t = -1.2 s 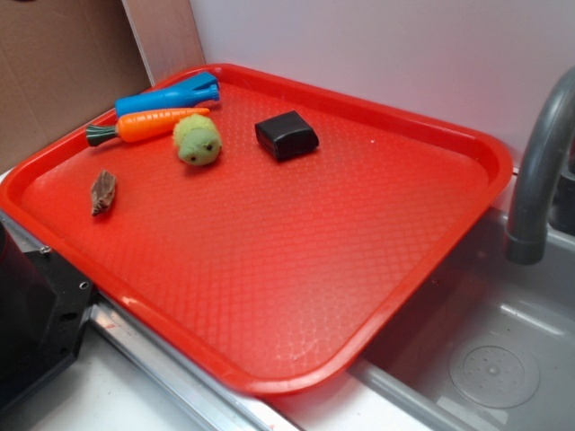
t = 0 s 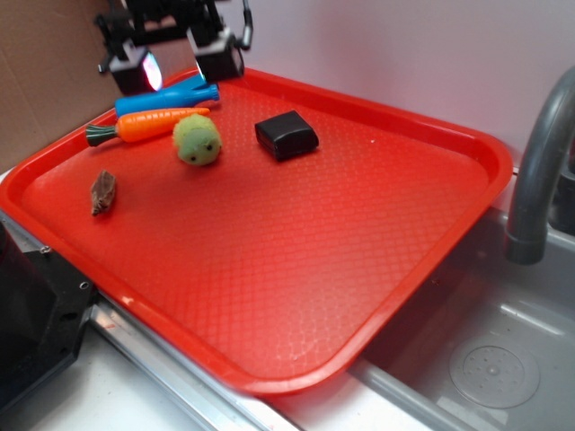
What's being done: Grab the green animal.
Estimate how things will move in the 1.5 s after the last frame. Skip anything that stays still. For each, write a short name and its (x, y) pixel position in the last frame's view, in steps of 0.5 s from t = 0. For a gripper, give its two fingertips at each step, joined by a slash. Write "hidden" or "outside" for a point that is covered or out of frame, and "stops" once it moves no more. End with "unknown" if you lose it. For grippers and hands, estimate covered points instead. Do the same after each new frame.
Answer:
green plush animal: (198, 140) (198, 137) (199, 122) (181, 121)
robot's right gripper: (155, 92)/(221, 81) (157, 144)/(219, 134) (177, 155)/(235, 152) (163, 127)/(202, 132)

